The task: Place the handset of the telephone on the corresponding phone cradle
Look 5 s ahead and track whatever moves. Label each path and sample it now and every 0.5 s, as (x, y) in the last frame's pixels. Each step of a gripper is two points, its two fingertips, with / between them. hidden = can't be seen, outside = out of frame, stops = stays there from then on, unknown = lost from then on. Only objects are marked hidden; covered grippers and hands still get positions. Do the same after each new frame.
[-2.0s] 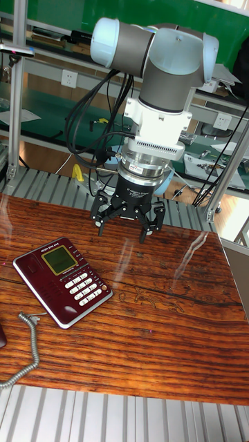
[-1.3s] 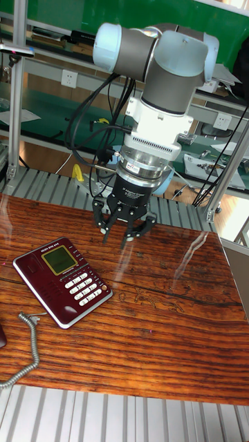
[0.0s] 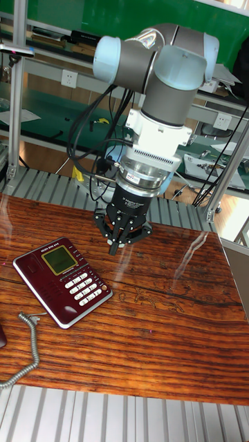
black two-finger gripper: (110, 254)/(114, 255) (112, 252)/(115, 253) (112, 251)/(115, 252) (111, 253)/(115, 253) (104, 256)/(107, 256) (69, 266)/(72, 266) (35, 276)/(38, 275) (22, 279)/(25, 279) (15, 283)/(18, 283) (7, 287)/(10, 287) (0, 292)/(2, 291)

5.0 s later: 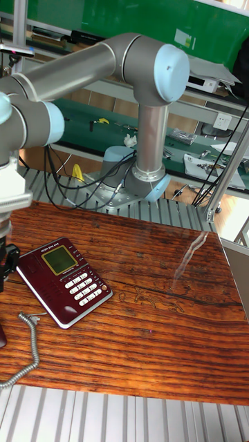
maroon telephone handset: (2, 336) (2, 336) (2, 336) (2, 336) (2, 336) (2, 336) (2, 336) (2, 336) (2, 336) (3, 335) (3, 330)

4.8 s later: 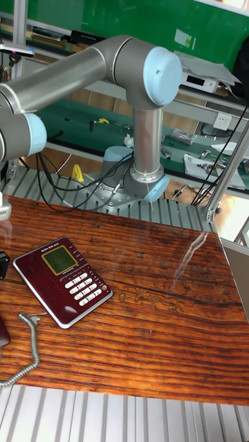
maroon telephone handset: (3, 333) (3, 325) (4, 319) (16, 308) (29, 297) (40, 287) (46, 284) (51, 281) (53, 281) stops
black two-finger gripper: outside outside outside outside outside (23, 276)/(47, 268) (30, 276)/(50, 267) (37, 275)/(54, 265) (38, 276)/(55, 265) (38, 278)/(54, 266) (38, 279)/(54, 268)

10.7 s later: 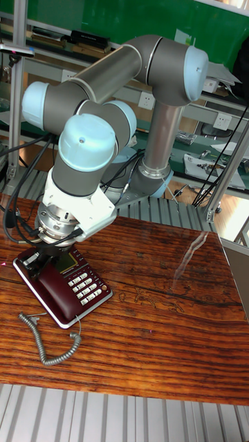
black two-finger gripper: (33, 280)/(54, 266) (33, 280)/(54, 266) (33, 280)/(55, 265) (32, 280)/(56, 264) (32, 280)/(56, 264) (31, 279)/(58, 263) (31, 277)/(59, 261) (41, 284)/(61, 273) (54, 293)/(64, 290) (58, 302)/(61, 302) (50, 309)/(53, 310)

